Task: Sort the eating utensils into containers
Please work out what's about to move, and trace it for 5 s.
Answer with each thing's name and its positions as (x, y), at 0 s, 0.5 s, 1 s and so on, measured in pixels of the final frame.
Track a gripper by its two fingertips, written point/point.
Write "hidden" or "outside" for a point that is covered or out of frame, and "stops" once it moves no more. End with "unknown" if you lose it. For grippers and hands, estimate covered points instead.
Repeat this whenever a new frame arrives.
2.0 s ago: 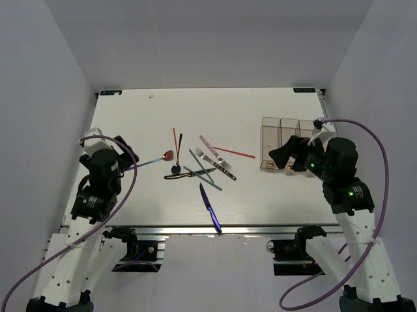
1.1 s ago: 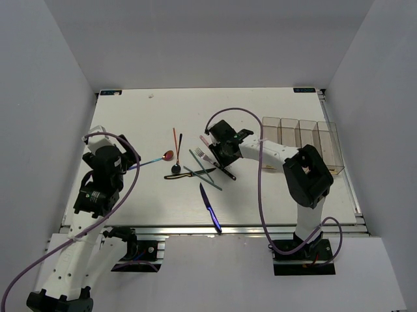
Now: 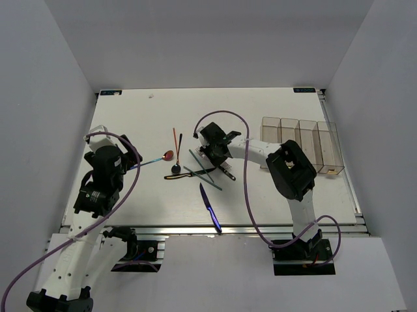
black-handled fork: (216, 164) (211, 164) (263, 122) (267, 138) (268, 145) (264, 149) stops
pink-handled fork: (216, 153) (216, 153) (216, 153) (216, 153) (216, 153) (216, 153) (216, 153) (213, 153) (205, 155) (238, 139) (265, 136)
robot's right gripper: (214, 165)/(216, 163) (209, 164)/(211, 162) (262, 118)/(264, 118) (267, 136)/(269, 137) (268, 144)/(270, 144) (255, 136)/(270, 136) (212, 150)/(216, 148) (212, 153)/(216, 150) (206, 156)/(207, 155) (235, 125)/(236, 125) (270, 140)/(272, 140)

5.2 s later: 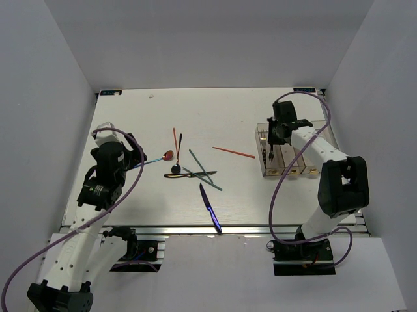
pink-handled fork: (271, 139) (266, 150) stops
robot's right gripper: (271, 142)/(272, 142) (267, 140)/(275, 141) (221, 153)/(239, 147) (206, 167)/(222, 157) (220, 149)/(234, 141) (190, 138)/(204, 135) (183, 143)/(189, 142) (176, 143)/(182, 143) (178, 149)/(182, 149) stops

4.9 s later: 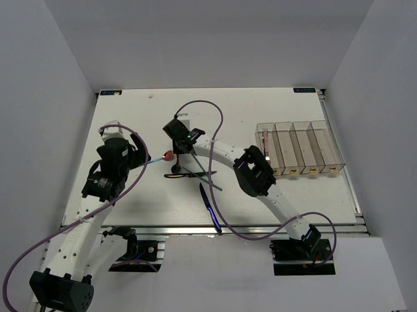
black spoon: (178, 155) (179, 155) (184, 157) (185, 159) (193, 148) (254, 134) (292, 142) (289, 154) stops
robot's left gripper: (123, 157)/(145, 149) (123, 157)/(145, 149) (123, 157)/(145, 149) (123, 157)/(145, 149) (123, 157)/(145, 149) (124, 157)/(145, 149) (124, 157)/(146, 149) (125, 157)/(146, 150) (122, 163)/(143, 153) (141, 167)/(153, 151) (154, 174)/(157, 158)
robot's right gripper: (179, 150)/(181, 149) (182, 150)/(184, 150) (184, 152)/(184, 152) (186, 157)/(186, 157) (188, 144)/(188, 144) (264, 121)/(264, 121) (293, 140)/(293, 140) (287, 142)/(295, 142) (267, 126)/(289, 125) (264, 142)/(284, 142) (260, 141)/(279, 141)

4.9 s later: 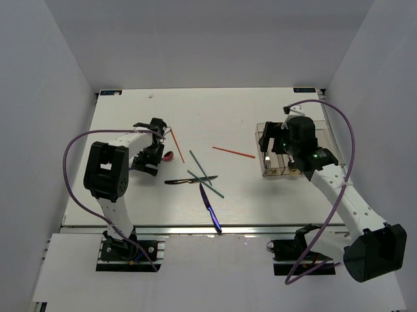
iridescent spoon: (151, 161) (151, 165) (150, 167) (151, 166) (180, 154) (217, 157) (223, 155) (235, 148) (281, 129) (284, 146) (285, 148)
robot's left gripper: (153, 175)/(158, 158) (153, 173)/(155, 164) (154, 170)/(154, 170) (154, 168)/(154, 168) (183, 155)/(183, 155) (217, 161)/(217, 161) (224, 160)/(224, 160) (217, 156)/(231, 156) (184, 162)/(206, 162) (165, 173)/(187, 175) (163, 173)/(185, 175)
robot's right gripper: (260, 141)/(280, 141) (257, 141)/(276, 140) (256, 140)/(275, 139) (242, 144)/(257, 142) (223, 142)/(234, 142) (217, 128)/(231, 130) (221, 133)/(225, 133) (223, 134)/(223, 134) (285, 112)/(285, 112) (292, 121)/(292, 121) (290, 124)/(293, 124)

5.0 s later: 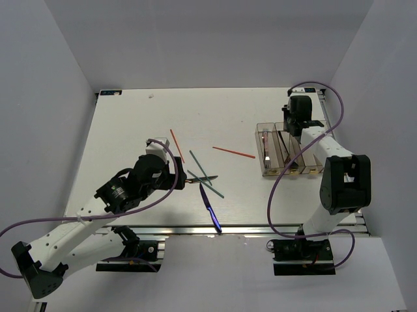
green chopstick: (206, 184) (206, 184) (206, 184) (206, 184) (206, 184) (206, 184) (204, 184) (254, 145) (294, 142) (298, 147) (302, 151)
robot's left gripper: (163, 173)/(185, 175) (157, 171)/(180, 171) (123, 167)/(147, 158) (126, 166)/(150, 159) (128, 166)/(153, 160) (129, 166)/(153, 160) (129, 166)/(153, 160) (128, 165)/(153, 159) (129, 165)/(154, 159) (134, 165)/(158, 160) (136, 164)/(161, 161)
robot's right gripper: (289, 124)/(293, 124) (277, 111)/(298, 111) (233, 148)/(251, 142) (218, 186)/(223, 181) (211, 187)/(217, 181) (210, 191)/(213, 187) (210, 189)/(210, 189) (245, 144)/(245, 144) (304, 134)/(304, 134) (309, 144)/(309, 144) (298, 137)/(319, 132)

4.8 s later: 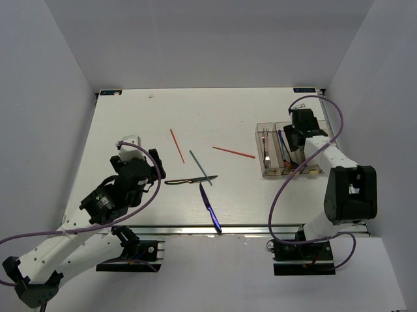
orange chopstick: (234, 152) (234, 152) (234, 152) (233, 153) (245, 141) (290, 143) (303, 148) hidden hidden hidden hidden
robot's left gripper: (136, 164)/(160, 160) (137, 164)/(161, 161) (138, 165)/(162, 161) (139, 165)/(163, 162) (139, 165)/(163, 162) (140, 165)/(164, 162) (141, 165)/(165, 162) (145, 161)/(169, 158) (167, 133)/(183, 128) (168, 139)/(176, 137) (173, 139)/(173, 139)
robot's right gripper: (300, 146)/(318, 141) (252, 133)/(269, 122) (237, 151)/(245, 142) (239, 160)/(244, 153) (238, 157)/(238, 157) (308, 137)/(308, 137) (299, 144)/(315, 141) (289, 130)/(311, 128) (260, 145)/(279, 143) (258, 155)/(276, 152) (256, 156)/(273, 153)

